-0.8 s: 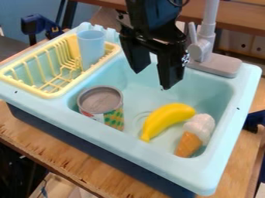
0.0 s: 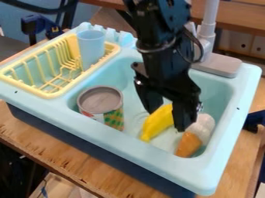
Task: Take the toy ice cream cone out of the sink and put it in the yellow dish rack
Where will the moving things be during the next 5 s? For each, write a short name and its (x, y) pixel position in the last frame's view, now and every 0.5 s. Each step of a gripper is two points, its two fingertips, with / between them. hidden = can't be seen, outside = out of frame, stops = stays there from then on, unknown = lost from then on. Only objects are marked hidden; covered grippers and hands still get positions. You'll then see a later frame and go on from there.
toy ice cream cone: (195, 136) (195, 136) (195, 136) (195, 136) (193, 134) (182, 113) (155, 77) (118, 57) (85, 53) (53, 50) (47, 58)
black robot gripper: (153, 112)/(181, 130) (157, 127)/(186, 146) (164, 135)/(191, 155) (173, 137)/(194, 152) (175, 139)/(190, 150) (162, 121)/(177, 131) (135, 87)/(152, 94) (101, 67)/(119, 72) (71, 61)/(92, 64) (43, 57)/(64, 58) (37, 64)/(58, 65)

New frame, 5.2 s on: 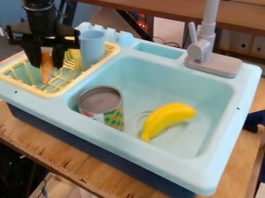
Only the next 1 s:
toy ice cream cone: (48, 61) (56, 68) (65, 76)
black robot gripper: (37, 67)/(58, 68) (43, 73)/(66, 72) (40, 76)/(74, 76)

